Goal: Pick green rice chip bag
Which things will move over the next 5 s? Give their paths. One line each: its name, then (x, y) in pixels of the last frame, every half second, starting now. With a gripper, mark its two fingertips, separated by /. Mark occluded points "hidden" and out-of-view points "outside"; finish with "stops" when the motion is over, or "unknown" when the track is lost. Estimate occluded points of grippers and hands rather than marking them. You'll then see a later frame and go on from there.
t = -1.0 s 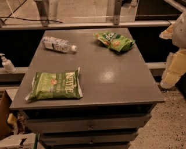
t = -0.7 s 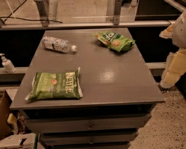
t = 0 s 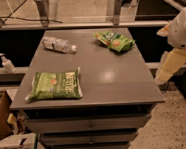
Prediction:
robot gripper: (158, 82)/(158, 33) (145, 72)/(151, 29) (138, 65)/(149, 26) (134, 60)/(147, 24) (131, 59)/(145, 26) (128, 58)/(142, 27) (128, 58)/(141, 27) (123, 56)/(137, 28) (118, 54)/(134, 29) (116, 52)/(132, 31) (115, 51)/(130, 33)

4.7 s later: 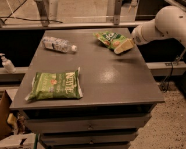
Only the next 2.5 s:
green rice chip bag: (115, 41) (115, 41) (114, 40) (113, 39) (115, 36) (117, 33)
robot gripper: (116, 52)/(132, 32) (114, 51)/(129, 33) (114, 48)/(124, 36) (116, 45)/(121, 38) (119, 41)/(123, 35) (122, 37)/(125, 32)

